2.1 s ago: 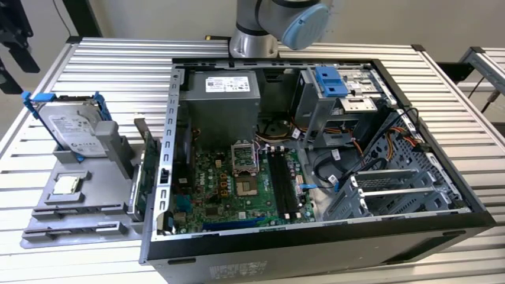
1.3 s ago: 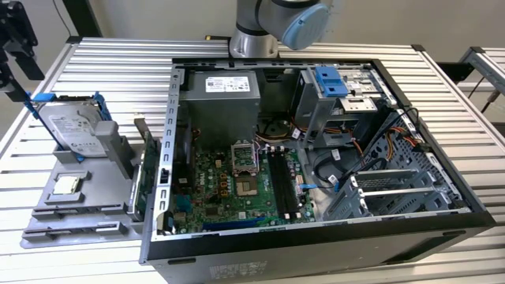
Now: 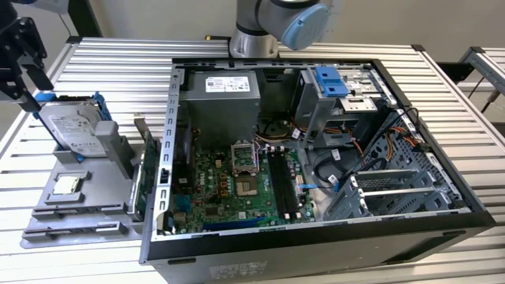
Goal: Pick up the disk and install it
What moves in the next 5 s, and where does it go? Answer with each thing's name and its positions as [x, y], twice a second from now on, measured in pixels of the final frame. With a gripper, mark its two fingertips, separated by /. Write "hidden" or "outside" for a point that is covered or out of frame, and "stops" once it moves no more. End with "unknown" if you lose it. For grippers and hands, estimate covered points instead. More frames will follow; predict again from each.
gripper: [45, 77]/[20, 113] [48, 81]/[25, 116] [51, 85]/[29, 121] [53, 89]/[33, 125] [56, 93]/[36, 129] [58, 97]/[39, 133] [60, 99]/[41, 135] [60, 99]/[41, 135] [55, 121]/[55, 121] stops

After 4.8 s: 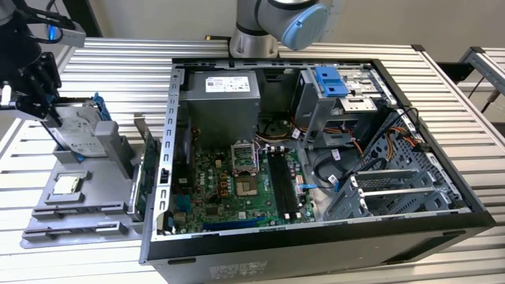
hard disk in blue caddy: [77, 127] [77, 127] [77, 127] [76, 127] [76, 126] [76, 126] [75, 124] [74, 122] [72, 119] [71, 116] [70, 112]
gripper: [55, 121]/[55, 121] [55, 121]/[55, 121] [55, 121]/[55, 121] [55, 121]/[55, 121] [55, 121]/[55, 121] [55, 121]/[55, 121] [53, 119]/[53, 119] [51, 116]/[51, 116] [50, 113]/[50, 113] [48, 110]/[48, 110] [45, 107]/[45, 107]

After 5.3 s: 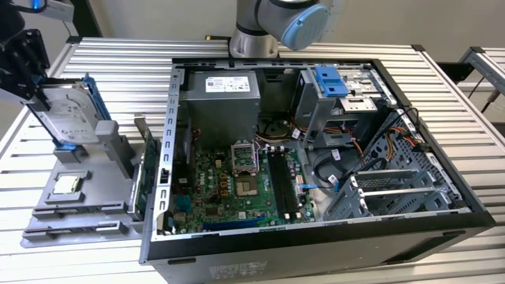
hard disk in blue caddy: [69, 110] [67, 107] [65, 103] [63, 100] [62, 97] [61, 95] [60, 94] stops
gripper: [44, 105]/[44, 105] [41, 101]/[41, 101] [38, 97]/[38, 97] [36, 93]/[36, 93] [33, 91]/[33, 91] [32, 88]/[32, 88] [31, 87]/[31, 87] stops

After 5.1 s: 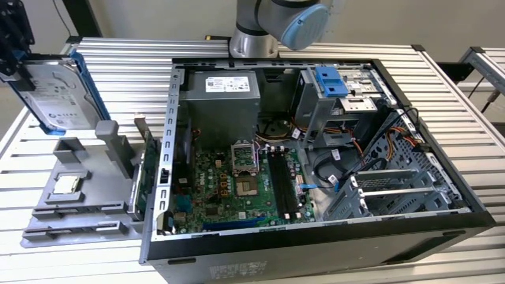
hard disk in blue caddy: [58, 91] [58, 90] [57, 89] [56, 88] [55, 86] [54, 84] [54, 82] [52, 79] [51, 77] [49, 74] [48, 72]
gripper: [29, 84]/[29, 84] [28, 83]/[28, 83] [27, 81]/[27, 81] [26, 80]/[26, 80] [25, 78]/[25, 78] [23, 76]/[23, 76] [21, 74]/[21, 74] [20, 71]/[20, 71] [18, 68]/[18, 68] [15, 65]/[15, 65] [13, 61]/[13, 61]

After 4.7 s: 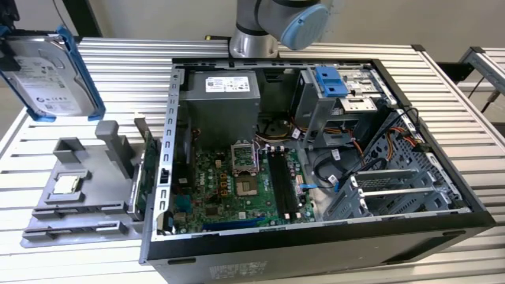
hard disk in blue caddy: [49, 73] [48, 70] [46, 67] [45, 64] [43, 60] [41, 56] [40, 53] [38, 49] [37, 46] [35, 43] [35, 42]
gripper: [14, 64]/[14, 64] [12, 60]/[12, 60] [9, 57]/[9, 57] [7, 53]/[7, 53] [3, 48]/[3, 48] [0, 44]/[0, 44] outside outside outside outside outside

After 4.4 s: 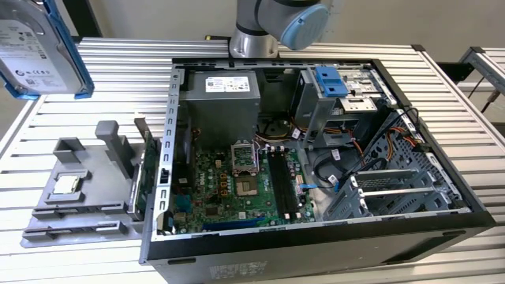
hard disk in blue caddy: [36, 43] [35, 42] [34, 41] [33, 39] [33, 38] [31, 34] [29, 29] [27, 24] [28, 24] [35, 24] [47, 24]

